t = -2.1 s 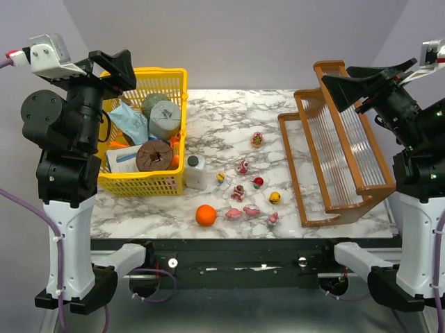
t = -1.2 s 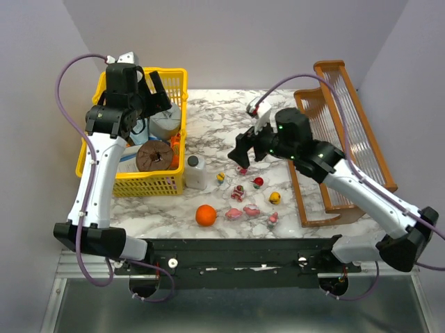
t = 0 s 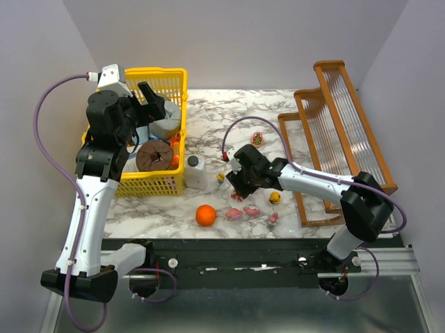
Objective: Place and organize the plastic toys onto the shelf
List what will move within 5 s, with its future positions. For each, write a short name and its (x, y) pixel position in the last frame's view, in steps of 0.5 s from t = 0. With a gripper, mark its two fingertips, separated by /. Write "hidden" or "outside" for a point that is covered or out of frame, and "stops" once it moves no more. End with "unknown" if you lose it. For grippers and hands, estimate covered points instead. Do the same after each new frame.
strawberry cake slice toy: (238, 193) (237, 194) (238, 191) (261, 137) (325, 120) (347, 103) (341, 83) (336, 83) (336, 82) (337, 80) (337, 78)
robot's left gripper: (136, 104)/(162, 98) (134, 106)/(160, 99) (136, 105)/(162, 100) (141, 106)/(167, 102) (157, 103)/(181, 102) (167, 104)/(190, 103) (169, 99)/(192, 98) (174, 94)/(197, 94) stops
robot's right gripper: (237, 194)/(245, 186) (236, 192)/(240, 188) (239, 186)/(241, 184) (267, 133)/(270, 132) (338, 120)/(342, 120) (351, 95)/(356, 95) (346, 77)/(350, 77) (340, 78)/(343, 78) (340, 78)/(344, 78) (340, 75)/(347, 75) (334, 74)/(352, 75)

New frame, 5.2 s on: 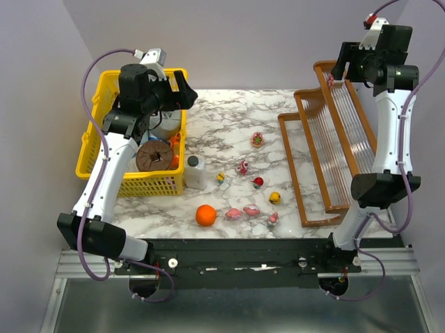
pink and white bear figurine: (243, 167) (243, 167) (243, 167) (243, 167) (243, 167) (264, 144) (285, 121) (315, 110) (342, 117) (347, 123) (349, 119)
robot's left gripper: (174, 95)/(196, 94) (168, 101)/(191, 101) (170, 107)/(192, 106) (172, 106)/(194, 105) (173, 107)/(194, 105) (172, 106)/(194, 106) (173, 106)/(194, 106) (178, 107)/(199, 109) (195, 107)/(215, 110) (198, 104)/(217, 109) (200, 103)/(219, 108)
robot's right gripper: (332, 72)/(353, 72) (287, 112)/(308, 103) (252, 165)/(267, 155) (235, 168)/(248, 165) (237, 166)/(250, 164) (239, 164)/(246, 162) (262, 121)/(269, 119) (312, 116)/(321, 115) (343, 118)/(353, 117) (349, 123)/(359, 123) (349, 113)/(357, 113)

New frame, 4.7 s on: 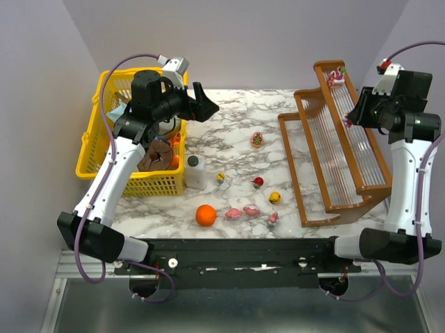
robot's left gripper: (199, 102)/(218, 107) (201, 104)/(220, 109) (201, 104)/(220, 108) (201, 106)/(220, 110) (201, 106)/(220, 110) (199, 105)/(219, 109) (191, 107)/(212, 112) (189, 113)/(210, 117) (187, 114)/(208, 118) (188, 121)/(208, 125) (192, 116)/(212, 118)
robot's right gripper: (350, 116)/(359, 117) (349, 114)/(357, 115) (349, 116)/(358, 116) (349, 114)/(359, 114) (347, 108)/(364, 109) (306, 106)/(324, 100) (244, 178)/(256, 166) (228, 212)/(235, 197) (237, 195)/(249, 184) (258, 182)/(274, 177) (263, 161)/(280, 159)

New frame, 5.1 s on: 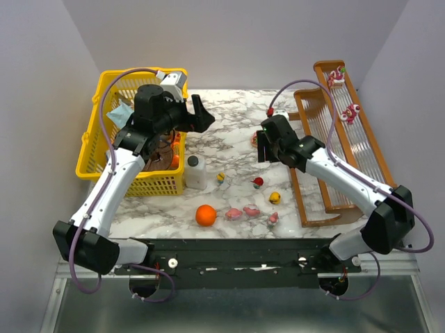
round pink bear tart toy: (257, 139) (257, 139) (257, 139) (257, 139) (257, 139) (257, 139) (256, 139) (255, 138) (271, 130) (289, 121) (342, 138)
robot's left gripper: (193, 115)/(214, 118) (191, 104)/(213, 108) (183, 104)/(207, 107) (183, 104)/(206, 107) (182, 104)/(206, 107) (182, 104)/(206, 107) (182, 104)/(206, 107) (182, 104)/(206, 107) (187, 107)/(210, 109) (192, 109)/(214, 110) (198, 111)/(219, 112)
robot's right gripper: (261, 155)/(278, 153) (260, 133)/(279, 133) (264, 118)/(287, 121) (250, 129)/(270, 139) (247, 135)/(263, 143) (251, 138)/(266, 143) (253, 137)/(265, 139) (256, 138)/(257, 138) (257, 126)/(261, 126) (293, 124)/(298, 123) (355, 145)/(362, 145)

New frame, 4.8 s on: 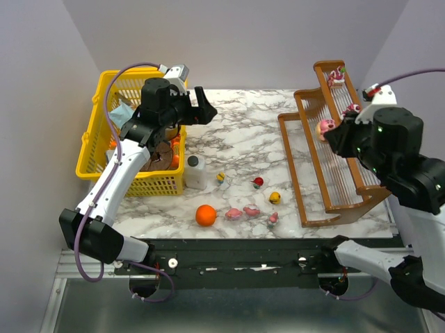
round pink bear tart toy: (326, 130) (361, 148) (365, 159) (357, 158) (361, 155) (364, 154) (365, 155) (366, 157) hidden (366, 160) (367, 160)
robot's left gripper: (195, 110)/(216, 111) (204, 113)/(224, 115) (206, 109)/(226, 112) stops
robot's right gripper: (330, 133)/(336, 133) (369, 154)/(376, 154) (370, 163)/(377, 163) (358, 164)/(365, 163) (365, 157)/(371, 157) (364, 158)/(371, 158) (366, 158)/(373, 158) (367, 159)/(373, 159) (362, 157)/(378, 157) (372, 145)/(390, 149) (385, 154)/(385, 154)

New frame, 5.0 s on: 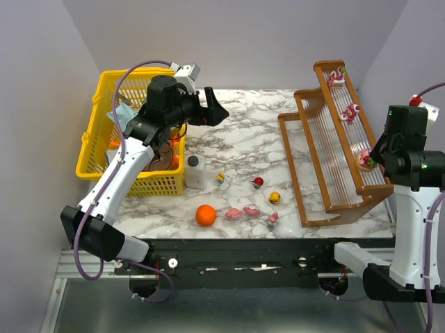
yellow plastic basket of groceries: (135, 132) (135, 132) (135, 132) (135, 132) (135, 132) (135, 132) (135, 131) (134, 122) (129, 106) (128, 103) (128, 102)
robot's left gripper: (208, 111)/(228, 113) (208, 111)/(228, 113) (208, 111)/(228, 113) (206, 110)/(226, 112) (171, 113)/(195, 112) (138, 163)/(157, 157) (150, 193)/(162, 188) (143, 181)/(157, 176) (135, 155)/(148, 149) (171, 162)/(188, 158) (194, 191)/(212, 190)
robot's right gripper: (385, 154)/(385, 154) (381, 152)/(381, 152) (374, 146)/(374, 146) (385, 131)/(393, 134) (344, 118)/(365, 120) (299, 119)/(319, 111) (292, 111)/(311, 103) (294, 111)/(313, 101) (293, 108)/(313, 99) (293, 110)/(313, 103) (294, 110)/(314, 104)

